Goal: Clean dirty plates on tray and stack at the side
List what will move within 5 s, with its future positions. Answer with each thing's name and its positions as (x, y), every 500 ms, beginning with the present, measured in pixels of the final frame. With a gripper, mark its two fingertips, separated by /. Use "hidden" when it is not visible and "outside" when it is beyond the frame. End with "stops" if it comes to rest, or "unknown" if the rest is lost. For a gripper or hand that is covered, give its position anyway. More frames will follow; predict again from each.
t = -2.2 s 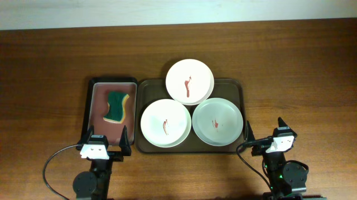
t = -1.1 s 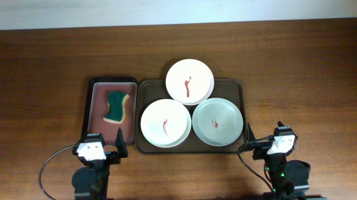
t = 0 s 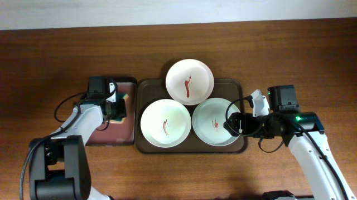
green and yellow sponge: (116, 107) (117, 113) (118, 115) (118, 114) (118, 116) (117, 109) (108, 80) (118, 86) (167, 108) (216, 131) (201, 116)
pale blue plate: (218, 122) (218, 122) (219, 124) (221, 129) (220, 129) (215, 126) (214, 126) (214, 126) (214, 126) (214, 126) (210, 126)
cream plate: (166, 123) (166, 123) (166, 123) (166, 123) (166, 124) (164, 124) (162, 124) (162, 124) (162, 124) (162, 124) (158, 123)
robot's left gripper: (110, 112)/(125, 109) (110, 115)/(127, 113) (120, 111)/(120, 111) (119, 111)/(119, 111) (119, 111)/(119, 111) (120, 110)/(120, 110) (106, 78)/(106, 78) (112, 94)/(112, 94) (191, 104)/(191, 104) (219, 126)/(219, 126) (194, 108)/(194, 108)
robot's right gripper: (225, 126)/(247, 128) (224, 128)/(246, 131) (228, 131)/(239, 134) (230, 137)/(245, 143) (233, 136)/(242, 139) (235, 133)/(237, 134) (235, 133)/(237, 134) (235, 133)/(237, 134) (232, 133)/(236, 135) (231, 134)/(235, 136) (231, 133)/(232, 134)

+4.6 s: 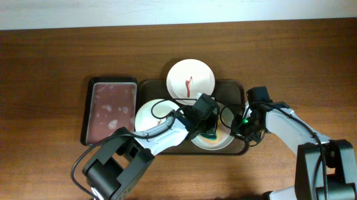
green and yellow sponge: (211, 128) (198, 113) (199, 119) (208, 126) (189, 126) (160, 119) (172, 124) stops
pale blue plate: (213, 126) (209, 126) (211, 128) (212, 129) (214, 129) (239, 118) (243, 106) (261, 101) (274, 98) (273, 103) (272, 108)
cream plate: (160, 123) (157, 123) (157, 123) (157, 123) (158, 123) (158, 123) (171, 127) stops
robot's left gripper: (213, 124)/(213, 124) (198, 107)/(198, 107) (205, 123)/(205, 123) (221, 128)/(221, 128) (200, 118)/(200, 118) (157, 112)/(157, 112) (174, 120)/(174, 120) stops
robot's right gripper: (231, 134)/(235, 136) (232, 133)/(232, 133) (233, 137)/(233, 137) (234, 139)/(235, 139) (233, 137)/(240, 140) (262, 126)/(262, 126) (270, 109)/(270, 109) (260, 89)/(260, 89) (295, 117)/(295, 117) (235, 109)/(254, 116) (194, 126)/(209, 128)

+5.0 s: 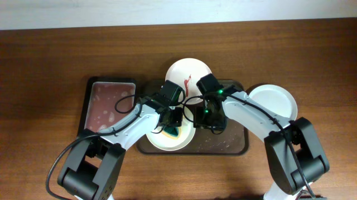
green and yellow sponge: (172, 124) (173, 126) (176, 127) (178, 128) (172, 125) (180, 124) (177, 125) (174, 129) (172, 131) (173, 128) (166, 124)
cream plate: (171, 127) (171, 128) (177, 128) (183, 128) (181, 127) (181, 127) (181, 127) (182, 129) (180, 124) (175, 124) (175, 126)
pale pink plate: (189, 81) (189, 81) (189, 81) (189, 81) (190, 79) (190, 79) (190, 79) (190, 79) (191, 77) (194, 72) (194, 72)
robot's left gripper: (175, 120)/(175, 120) (174, 121)/(174, 121) (164, 124)/(164, 124) (174, 124)/(174, 124) (167, 115)/(167, 115) (179, 125)/(179, 125) (165, 115)/(165, 115) (170, 125)/(170, 125) (168, 125)/(168, 125) (167, 123)/(167, 123) (158, 120)/(158, 120)
robot's right gripper: (194, 126)/(209, 128) (195, 128)/(199, 129) (199, 132)/(202, 133) (203, 132)/(206, 134) (204, 136)/(205, 136) (205, 135)/(206, 136) (203, 135)/(209, 137) (202, 119)/(208, 119) (200, 126)/(206, 127) (198, 126)/(198, 126) (197, 129)/(197, 129)

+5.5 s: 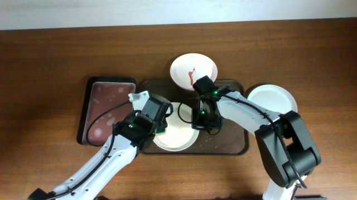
green and yellow sponge: (158, 121) (132, 117) (119, 117) stops
cream plate: (175, 127) (197, 99) (210, 81) (265, 90) (276, 100) (274, 108) stops
pale pink plate: (194, 72) (194, 72) (194, 72) (194, 72) (194, 72) (194, 72) (194, 75) (192, 90) (190, 105) (186, 112) (182, 110)
robot's left gripper: (151, 115)/(151, 115) (126, 111)/(126, 111) (119, 114)/(119, 114) (116, 110)/(125, 109) (121, 117)/(121, 117) (120, 121)/(121, 121) (114, 123)/(126, 121) (114, 123)/(127, 121) (114, 123)/(127, 121) (112, 121)/(129, 119) (117, 110)/(122, 109)
robot's right gripper: (197, 129)/(198, 129) (229, 103)/(229, 103) (229, 81)/(229, 81) (295, 100)/(295, 100) (278, 97)/(288, 103) (211, 76)/(225, 80) (208, 94)/(212, 96) (201, 119)/(212, 121) (206, 94)/(214, 91) (198, 119)/(198, 119) (202, 112)/(203, 112)

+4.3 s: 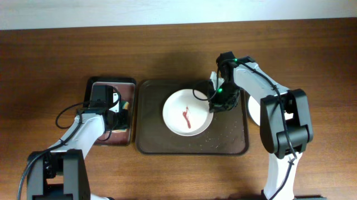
green and yellow sponge: (120, 117) (120, 117) (120, 117) (117, 104) (112, 95) (113, 98) (131, 109) (152, 98) (178, 107) (179, 108) (179, 105)
pale pink plate: (188, 112) (184, 111) stops
robot's left gripper: (113, 123)/(127, 121) (111, 112)/(129, 110) (113, 116)/(127, 114) (119, 118)/(119, 118) (102, 91)/(102, 91) (106, 99)/(106, 99) (131, 111)/(131, 111) (149, 98)/(149, 98) (186, 112)/(186, 112) (170, 108)/(170, 108) (183, 107)/(183, 107)
robot's right gripper: (211, 111)/(211, 111) (193, 112)/(201, 114) (203, 113)/(203, 113) stops

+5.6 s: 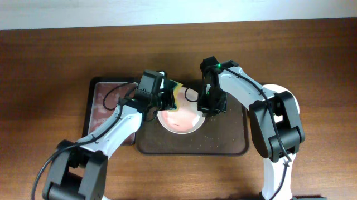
green and yellow sponge: (172, 96) (178, 102) (164, 101) (123, 106) (124, 110) stops
pale pink plate: (181, 111) (181, 111) (181, 112) (181, 112) (181, 112) (181, 112) (181, 112) (182, 112) (191, 101) (192, 107) (191, 112)
robot's left gripper: (171, 98)/(171, 98) (177, 106)/(177, 106) (163, 102)/(163, 102) (121, 107)/(122, 107) (113, 121)/(129, 119) (112, 119)/(128, 116) (117, 104)/(129, 102) (110, 113)/(131, 110) (109, 120)/(134, 117) stops
robot's right gripper: (205, 116)/(205, 116) (205, 116)/(205, 116) (204, 114)/(205, 114) (205, 116)/(205, 116) (204, 116)/(205, 116) (204, 116)/(205, 116) (205, 117)/(205, 117) (204, 117)/(207, 118) (210, 105)/(210, 105) (234, 100)/(234, 100) (207, 113)/(216, 118)

